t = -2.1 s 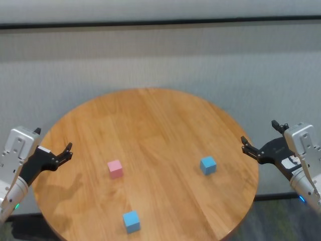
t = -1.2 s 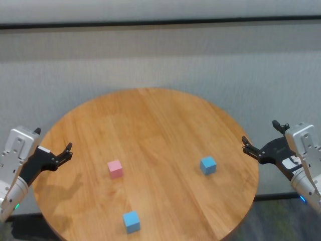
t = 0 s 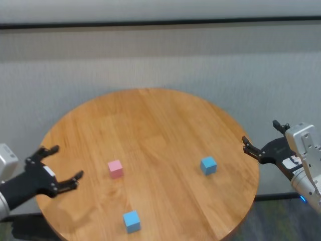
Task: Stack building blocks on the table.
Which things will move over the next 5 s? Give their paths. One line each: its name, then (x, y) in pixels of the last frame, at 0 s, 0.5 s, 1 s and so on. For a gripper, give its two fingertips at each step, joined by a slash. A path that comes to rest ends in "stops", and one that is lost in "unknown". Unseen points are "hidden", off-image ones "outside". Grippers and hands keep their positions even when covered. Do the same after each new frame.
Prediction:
robot's left gripper: (60, 143)/(83, 166) (88, 163)/(107, 190) (106, 181)/(122, 210) (118, 191)/(132, 222) (126, 197)/(139, 228) (129, 197)/(142, 227) (130, 197)/(143, 227) (130, 199)/(143, 228) (130, 199)/(142, 227) (132, 202)/(141, 223) (132, 205)/(138, 218)

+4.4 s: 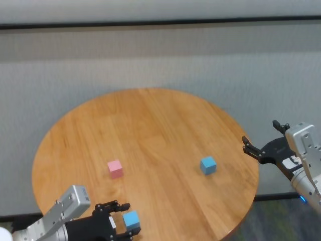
blue cube: (131, 222) (131, 219) (131, 216) (139, 193) (147, 171) (155, 148) (153, 148) (151, 149) (147, 152) (144, 154) (144, 154)
robot's left gripper: (131, 201)/(141, 223) (132, 205)/(139, 219) (134, 196)/(139, 208) (143, 164)/(149, 175) (152, 140)/(160, 149) (153, 135)/(161, 143) (151, 134)/(158, 142) (149, 136)/(157, 143) (146, 134)/(157, 144) (133, 125)/(151, 140) (108, 121)/(130, 138)

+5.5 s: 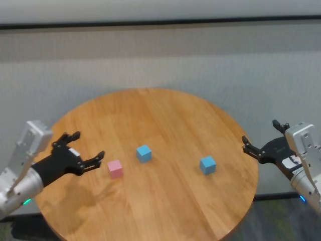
robot's left gripper: (84, 128)/(106, 146) (76, 131)/(99, 150) (77, 130)/(100, 149) stops
robot's right gripper: (242, 138)/(270, 124) (239, 139)/(267, 127) (227, 146)/(255, 138) (215, 155)/(241, 150) (204, 161)/(230, 156) (198, 164)/(224, 157) (197, 164)/(222, 157) (196, 165)/(221, 159) (195, 166)/(220, 160) (195, 166)/(219, 160) (198, 165)/(216, 161)

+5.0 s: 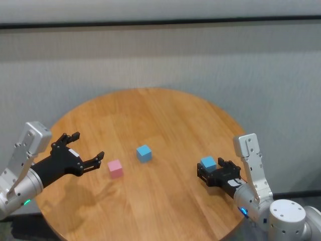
blue cube: (208, 165) (210, 164) (200, 156) (187, 146) (174, 141) (162, 142) (150, 143) (146, 143) stops
robot's right gripper: (198, 165)/(216, 161) (201, 165)/(213, 162) (199, 159)/(208, 155) (186, 148)/(194, 143) (164, 141)/(172, 136) (151, 140)/(160, 136) (143, 144)/(151, 140) (138, 146)/(146, 141) stops

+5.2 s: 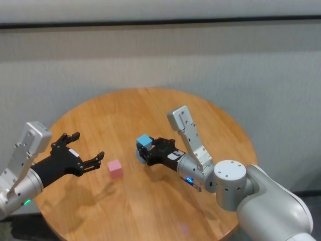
robot's left gripper: (79, 130)/(102, 148) (79, 130)/(102, 148) (79, 130)/(102, 148) (79, 130)/(102, 148) (79, 130)/(102, 148) (85, 133)/(107, 151) (100, 138)/(120, 157) (107, 140)/(126, 160) (108, 143)/(126, 163) (108, 147)/(126, 166) (108, 149)/(127, 168)
robot's right gripper: (137, 146)/(146, 141) (137, 146)/(145, 141) (135, 144)/(149, 136) (151, 131)/(172, 120) (186, 128)/(210, 117) (202, 138)/(227, 127) stops

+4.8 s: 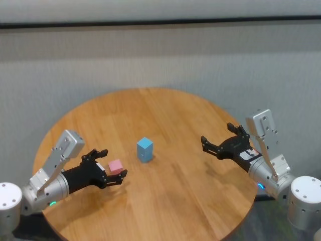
pink cube: (115, 169) (115, 169) (115, 169) (115, 169) (115, 169) (115, 163) (114, 153) (114, 142) (129, 140) (144, 139) (146, 140)
robot's left gripper: (108, 148)/(126, 167) (109, 149)/(127, 168) (109, 149)/(127, 167) (110, 150)/(128, 168) (112, 153)/(127, 169) (114, 156)/(124, 167) (111, 151)/(119, 158) (113, 133)/(121, 141) (127, 124)/(136, 132) (140, 127)/(149, 135) (143, 129)/(151, 136)

